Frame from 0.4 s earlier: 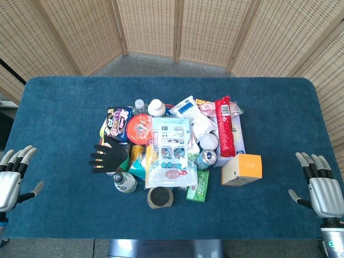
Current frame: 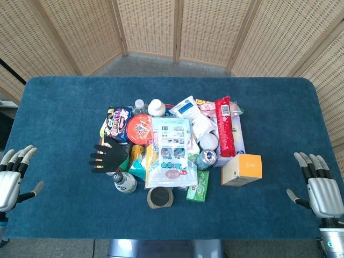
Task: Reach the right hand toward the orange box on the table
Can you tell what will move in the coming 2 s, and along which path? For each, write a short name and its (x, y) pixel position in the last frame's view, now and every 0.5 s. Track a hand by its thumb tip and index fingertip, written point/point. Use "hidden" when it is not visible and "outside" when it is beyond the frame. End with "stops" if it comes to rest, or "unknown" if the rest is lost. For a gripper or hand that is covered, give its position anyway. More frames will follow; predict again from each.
left robot hand: (43, 182)/(36, 148) (44, 182)/(38, 148) (41, 182)/(35, 148) (38, 183)/(30, 148) (31, 185)/(21, 151)
right robot hand: (288, 190)/(295, 153) (277, 187)/(289, 150) (261, 184)/(270, 148) (248, 184)/(254, 148) (240, 179)/(250, 151)

